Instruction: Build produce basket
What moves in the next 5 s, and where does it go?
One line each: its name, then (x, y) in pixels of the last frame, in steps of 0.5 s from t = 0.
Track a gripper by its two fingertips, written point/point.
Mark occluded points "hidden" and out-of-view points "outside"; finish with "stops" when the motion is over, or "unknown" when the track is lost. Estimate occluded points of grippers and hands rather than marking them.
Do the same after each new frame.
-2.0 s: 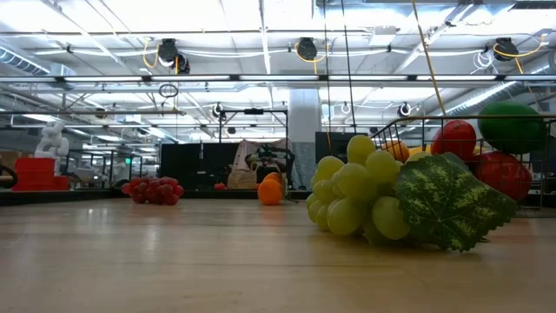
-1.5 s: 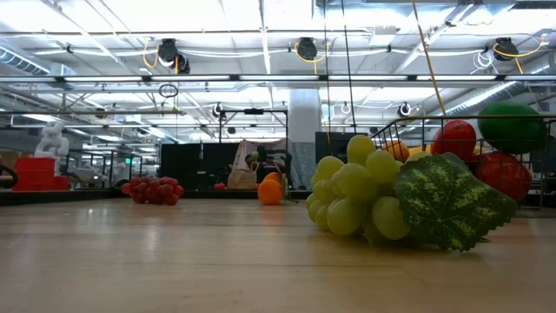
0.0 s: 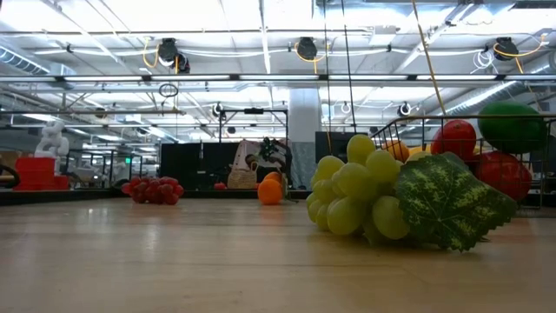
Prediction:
light green cucumber: hidden hidden hidden hidden hidden hidden (306, 2) (373, 43) (401, 73) (410, 95) (413, 123)
robot's right gripper: outside outside outside outside outside outside outside (368, 31)/(380, 44) (402, 72)/(416, 78) (398, 87)/(414, 91) (408, 118)/(426, 122)

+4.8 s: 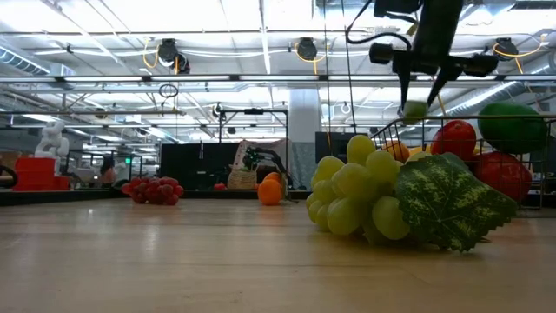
light green cucumber: (414, 112) (413, 140) (413, 149) stops
cluster of small oranges: (272, 189) (272, 189) (272, 189) (272, 189) (272, 189) (272, 189) (272, 189) (272, 189) (271, 189) (269, 189) (267, 164)
robot's left gripper: outside outside outside outside (202, 2)/outside outside outside outside outside outside outside
robot's right gripper: (404, 108)/(422, 111) (402, 114)/(429, 120) (341, 6)/(353, 36) outside outside (286, 48)/(283, 62) (313, 103)/(306, 108) (299, 159)/(295, 156) (291, 177)/(290, 175) (292, 200)/(293, 197) (291, 191)/(291, 191)

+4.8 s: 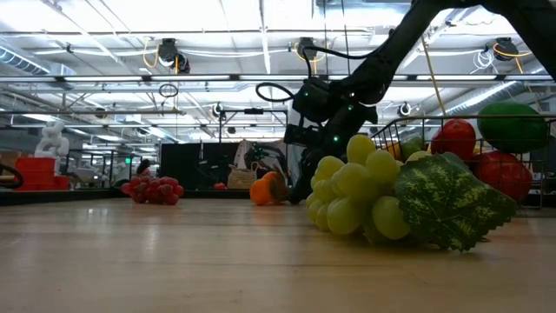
cluster of small oranges: (268, 189) (266, 128) (297, 7) hidden hidden hidden hidden hidden hidden hidden (369, 1)
robot's right gripper: (294, 201)/(294, 201) (287, 139)/(288, 139) outside outside outside outside outside outside outside outside (389, 11)/(389, 11)

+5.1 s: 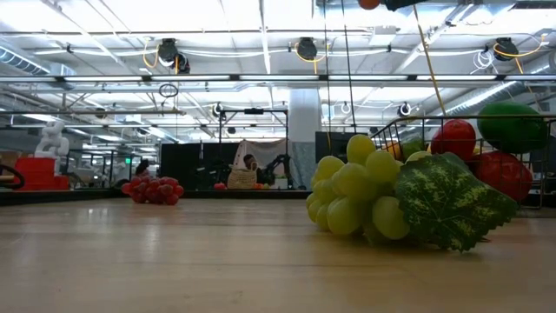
cluster of small oranges: (369, 1) (373, 1) (390, 20) (407, 38) (438, 87) (450, 129) stops
robot's left gripper: outside outside outside outside outside outside (309, 11)/outside (343, 109)/(371, 95) (347, 174)/(383, 171) (344, 198)/(385, 199) (355, 191)/(377, 189)
robot's right gripper: (388, 9)/(388, 9) outside outside (413, 26)/(414, 26) (456, 60)/(459, 61) (450, 69)/(464, 76) (441, 24)/(448, 38) (444, 6)/(447, 22) (446, 3)/(448, 20) outside/(453, 14) outside/(454, 16)

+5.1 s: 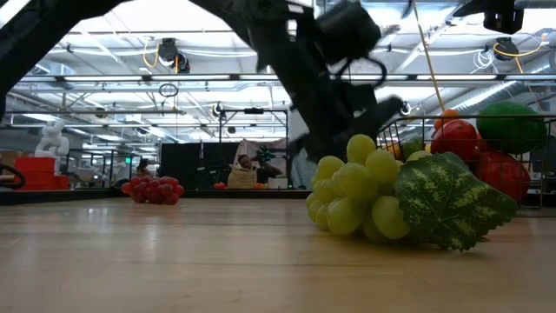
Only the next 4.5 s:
robot's left gripper: (357, 183)/(378, 180) (335, 63)/(351, 48) outside outside outside outside outside outside outside outside
robot's right gripper: outside/(454, 16) (443, 7)/(446, 24) (421, 6)/(427, 22) outside outside outside outside outside stops

